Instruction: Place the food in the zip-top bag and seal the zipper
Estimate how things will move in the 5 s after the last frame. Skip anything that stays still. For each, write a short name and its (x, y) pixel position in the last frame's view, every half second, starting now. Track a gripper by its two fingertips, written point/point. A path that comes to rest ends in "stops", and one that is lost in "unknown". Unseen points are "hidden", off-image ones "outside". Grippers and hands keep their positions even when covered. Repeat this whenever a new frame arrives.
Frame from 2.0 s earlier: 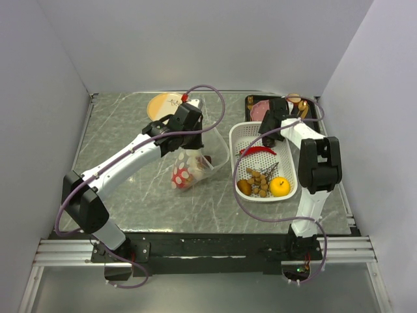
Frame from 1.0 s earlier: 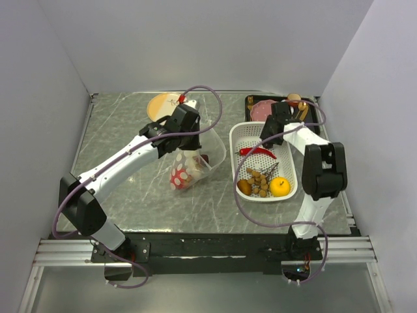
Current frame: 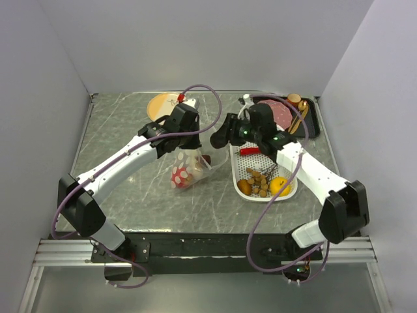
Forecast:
dark round fruit: (218, 140) (212, 160) (199, 167) (195, 171) stops
red chili pepper: (256, 152) (256, 152) (256, 152) (256, 152) (256, 151) (256, 147) (258, 144) (252, 131) (237, 128) (218, 128) (211, 136)
robot's right gripper: (212, 138)/(220, 139) (206, 140)/(222, 141) (249, 132)/(267, 140) (245, 144)/(260, 153) (244, 142)/(258, 152) (247, 149)/(252, 152) (250, 147)/(255, 150) (245, 135)/(251, 138) (226, 131)/(231, 131) (210, 135)/(216, 135) (206, 147)/(211, 147)

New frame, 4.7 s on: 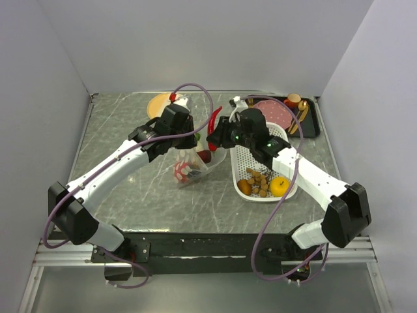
red chili pepper: (212, 129) (210, 140) (206, 152) (199, 149) (196, 159) (195, 163) stops
bunch of tan longans: (260, 181) (260, 181) (260, 181) (260, 181) (260, 181) (261, 182) (257, 178) (255, 169) (255, 156) (244, 139) (225, 129)
brown oval fruit: (244, 187) (244, 187) (244, 187) (244, 187) (244, 187) (244, 187) (244, 186) (246, 182) (249, 175) stops
robot's right gripper: (207, 138)/(212, 138) (206, 150)/(212, 149) (203, 151)/(216, 149) (238, 131)/(253, 134) (251, 165)/(266, 171) (255, 171)/(269, 179) (256, 175)/(265, 180) (254, 159)/(260, 162) (257, 148)/(263, 151) (245, 130)/(251, 131) (223, 121)/(228, 122)

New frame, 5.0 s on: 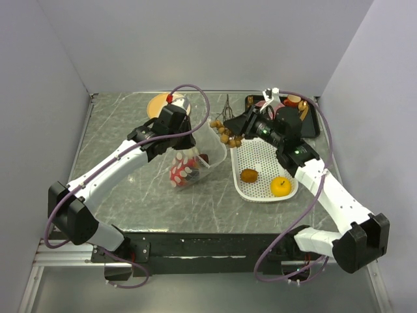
clear polka-dot zip-top bag: (197, 155) (196, 156) (195, 157) (195, 158) (194, 158) (195, 152) (187, 139) (196, 148) (194, 146) (196, 151) (197, 151)
bunch of tan longans: (226, 128) (215, 140) (208, 147) (207, 150) (201, 155) (199, 150) (190, 137) (198, 146) (198, 143) (199, 148) (201, 148)
robot's left gripper: (195, 142)/(195, 142) (194, 143)/(194, 143) (193, 143)/(193, 143) (193, 142)/(193, 142) (192, 142)/(192, 142) (186, 135)/(186, 135) (178, 121)/(178, 121) (184, 131)/(184, 131) (188, 132)/(188, 132) (189, 134)/(189, 134) (189, 135)/(189, 135)
robot's right gripper: (224, 122)/(229, 123) (205, 130)/(208, 131) (203, 145)/(208, 146) (204, 145)/(210, 146) (201, 157)/(212, 156) (220, 136)/(234, 137) (245, 138)/(260, 143) (247, 144)/(262, 149) (242, 169)/(261, 175) (240, 175)/(257, 179) (241, 172)/(256, 176)

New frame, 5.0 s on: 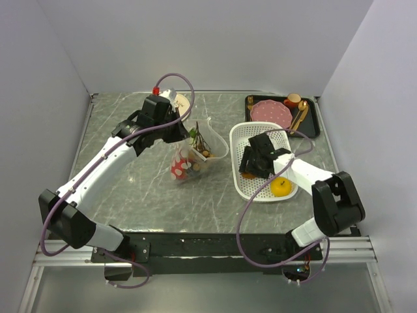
brown oval fruit: (249, 172) (251, 144) (227, 138) (215, 148) (213, 152) stops
yellow apple: (281, 186) (281, 186) (281, 186) (281, 186) (281, 186) (281, 186) (280, 186) (277, 186) (271, 179) (269, 177) (257, 170)
robot's right gripper: (242, 171)/(256, 175) (244, 143)/(259, 148) (218, 137)/(231, 139) (205, 150)/(219, 150) (220, 142)/(241, 143) (261, 167)/(281, 175) (271, 176)/(291, 187) (268, 180)/(288, 191) (263, 172)/(282, 181) (263, 172)/(279, 179) (257, 161)/(274, 169)

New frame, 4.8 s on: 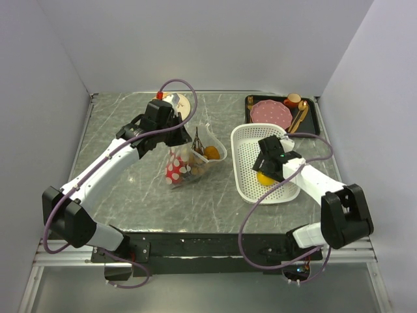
clear polka-dot zip-top bag: (194, 156) (194, 157) (194, 157) (190, 162) (186, 162) (188, 162) (188, 164) (192, 163) stops
dark round fruit: (189, 173) (189, 173) (189, 173) (184, 177) (182, 179) (184, 179) (185, 180) stops
bunch of tan longans: (197, 155) (197, 155) (197, 156) (195, 162) (193, 163) (194, 162) (196, 164) (198, 164) stops
brown oval fruit: (212, 154) (212, 155) (212, 155) (211, 156) (207, 157) (208, 157) (209, 156) (212, 159) (213, 162) (213, 164) (213, 166)
yellow apple: (267, 175) (237, 159) (208, 142) (197, 151) (191, 153) (192, 151) (192, 152) (194, 153) stops
robot's left gripper: (191, 139)/(191, 139) (191, 139)/(191, 139) (192, 140)/(192, 140) (193, 142)/(193, 142) (190, 142)/(190, 142) (190, 142)/(190, 142) (191, 142)/(191, 142) (192, 142)/(192, 142) (193, 144)/(195, 144) (170, 133)/(190, 130) (182, 131)/(193, 128)
robot's right gripper: (260, 169)/(276, 177) (242, 136)/(258, 144) (199, 136)/(213, 140) (185, 148)/(198, 152) (190, 146)/(206, 149) (215, 140)/(226, 142) (205, 137)/(215, 138) (204, 141)/(213, 141) (206, 140)/(206, 140) stops

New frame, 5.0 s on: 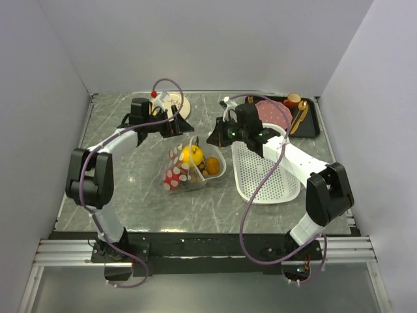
dark round fruit: (187, 181) (187, 181) (189, 180) (190, 179) (190, 177) (190, 176) stops
robot's left gripper: (183, 133)/(194, 129) (194, 132)/(198, 132) (202, 141)/(204, 140) (204, 139)/(204, 139) (201, 137)/(201, 137) (201, 135)/(201, 135) stops
robot's right gripper: (207, 141)/(207, 141) (207, 140)/(207, 140) (205, 139)/(205, 139) (208, 137)/(211, 136) (212, 123)/(218, 123) (207, 128)/(213, 129) (206, 129)/(211, 129) (206, 128)/(211, 128) stops

